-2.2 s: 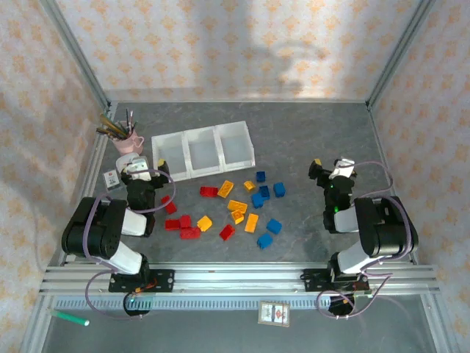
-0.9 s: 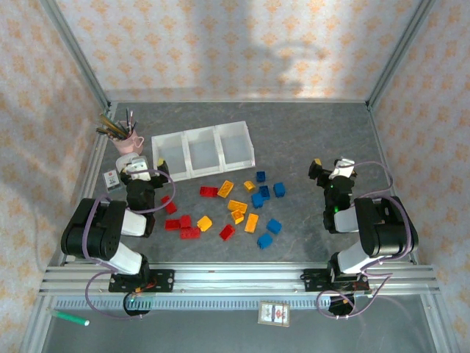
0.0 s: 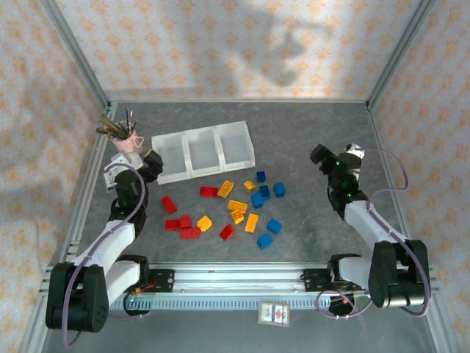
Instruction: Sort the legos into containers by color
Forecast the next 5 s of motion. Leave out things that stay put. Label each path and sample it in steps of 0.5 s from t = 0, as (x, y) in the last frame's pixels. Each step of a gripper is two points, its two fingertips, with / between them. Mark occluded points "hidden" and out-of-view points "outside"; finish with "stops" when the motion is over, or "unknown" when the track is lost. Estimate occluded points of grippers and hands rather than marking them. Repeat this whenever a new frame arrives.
red lego brick: (209, 191) (209, 191) (209, 191) hidden hidden hidden hidden hidden hidden (171, 168) hidden
robot's left gripper: (130, 164)/(148, 149) (158, 176)/(177, 164) (184, 194)/(206, 188) (198, 196)/(220, 196) (198, 190)/(221, 192) (202, 188)/(218, 188) (199, 187)/(213, 187) (173, 159)/(187, 153) (165, 152)/(178, 145) (162, 147)/(180, 138) (156, 159)/(177, 148)
robot's right gripper: (310, 153)/(329, 165) (278, 166)/(298, 173) (248, 195)/(269, 197) (249, 194)/(270, 196) (250, 193)/(272, 196) (250, 193)/(272, 196) (248, 190)/(270, 191) (227, 184)/(248, 182) (223, 180)/(244, 179) (223, 180)/(245, 177) (224, 186)/(245, 182)

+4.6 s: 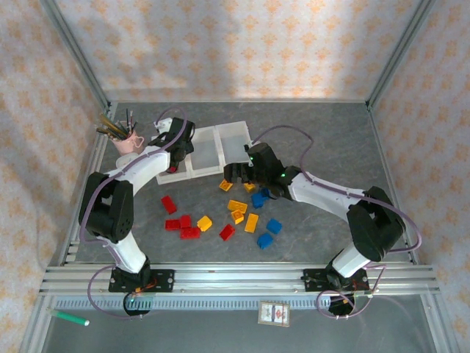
red lego brick: (168, 204) (168, 204) hidden hidden hidden hidden hidden (177, 157) hidden (175, 155) (175, 155)
robot's left gripper: (161, 148)/(180, 138) (156, 169)/(176, 157) (156, 204)/(176, 193) (164, 205)/(177, 198) (167, 203)/(173, 199) (166, 180)/(173, 176) (166, 148)/(173, 145) (166, 146)/(177, 142) (163, 156)/(176, 151) (174, 193)/(192, 188) (181, 208)/(200, 204)
robot's right gripper: (224, 180)/(246, 177) (222, 193)/(243, 188) (212, 211)/(233, 203) (212, 211)/(233, 203) (212, 210)/(233, 203) (209, 202)/(230, 195) (216, 186)/(237, 182) (216, 185)/(238, 181) (217, 190)/(238, 184) (210, 214)/(231, 204) (213, 218)/(234, 210)

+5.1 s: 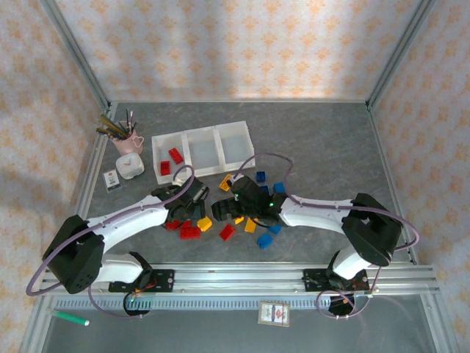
small red lego brick: (185, 221) hidden hidden hidden hidden (180, 168) hidden hidden (178, 168) stops
robot's left gripper: (180, 209)/(199, 206) (179, 216)/(194, 212) (184, 216)/(193, 214) (182, 197)/(189, 195) (171, 153)/(177, 150) (166, 156)/(178, 151) (160, 159)/(178, 152) (162, 200)/(181, 190) (158, 229)/(176, 214) (171, 226)/(185, 214) (175, 219)/(184, 212)
robot's right gripper: (214, 219)/(235, 210) (214, 219)/(235, 210) (214, 219)/(235, 210) (213, 207)/(234, 199) (215, 188)/(237, 183) (216, 188)/(238, 183) (217, 193)/(238, 186) (211, 216)/(229, 204) stops

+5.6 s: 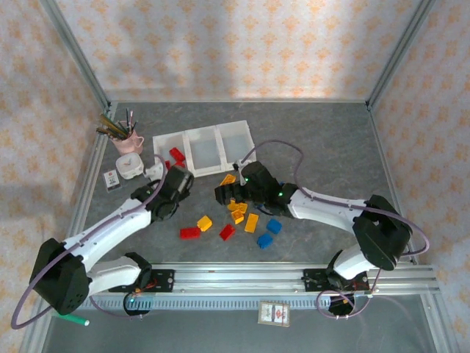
robot's left gripper: (170, 188)/(177, 182) (165, 148)/(172, 144) (164, 145)/(174, 140) (160, 144)/(174, 138) (170, 185)/(190, 179) (175, 224)/(200, 217) (178, 235)/(203, 229) (184, 234)/(201, 230) (178, 223)/(193, 219) (163, 171)/(177, 163) (162, 145)/(175, 139)
robot's right gripper: (215, 201)/(235, 193) (217, 187)/(238, 183) (218, 187)/(238, 183) (219, 186)/(240, 181) (221, 207)/(241, 198) (224, 225)/(244, 214) (222, 226)/(241, 216) (222, 225)/(241, 215) (219, 219)/(238, 210) (214, 196)/(234, 189) (214, 193)/(234, 187)

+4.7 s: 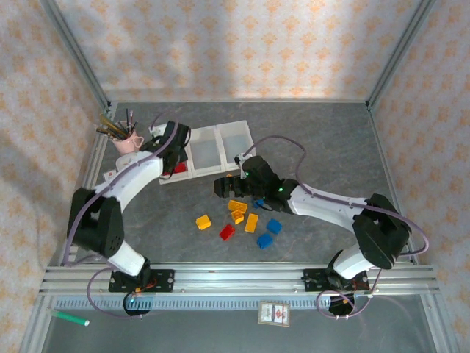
red lego brick: (227, 232) (227, 232) (227, 232) (227, 232) (227, 232) (227, 232) hidden hidden hidden hidden (179, 159)
robot's left gripper: (161, 154)/(175, 148) (160, 144)/(176, 138) (158, 141)/(177, 133) (177, 161)/(198, 155) (210, 201)/(230, 199) (219, 220)/(238, 222) (223, 226)/(237, 229) (226, 224)/(234, 226) (194, 164)/(202, 162) (164, 150)/(171, 147) (163, 142)/(177, 136)
robot's right gripper: (214, 194)/(234, 188) (214, 192)/(234, 186) (216, 190)/(237, 184) (226, 194)/(247, 189) (241, 219)/(261, 216) (246, 224)/(267, 222) (247, 223)/(267, 222) (247, 222)/(267, 221) (231, 200)/(250, 198) (222, 191)/(242, 190) (221, 188)/(241, 186)

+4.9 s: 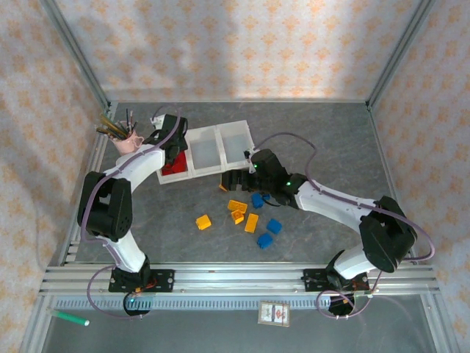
small yellow lego brick: (203, 222) (203, 222) (203, 222) hidden hidden hidden hidden hidden hidden hidden (201, 146)
robot's left gripper: (163, 142)/(176, 135) (171, 158)/(188, 151) (191, 194)/(210, 191) (198, 212)/(219, 210) (205, 221)/(222, 220) (207, 223)/(215, 222) (207, 197)/(215, 195) (198, 145)/(206, 142) (199, 142)/(212, 138) (197, 141)/(212, 137) (221, 174)/(239, 174)
robot's right gripper: (221, 188)/(241, 186) (224, 195)/(243, 191) (230, 223)/(248, 216) (233, 225)/(251, 219) (233, 225)/(251, 219) (233, 225)/(251, 218) (232, 207)/(251, 203) (229, 186)/(249, 185) (235, 180)/(254, 181) (239, 179)/(258, 179) (248, 199)/(267, 200)

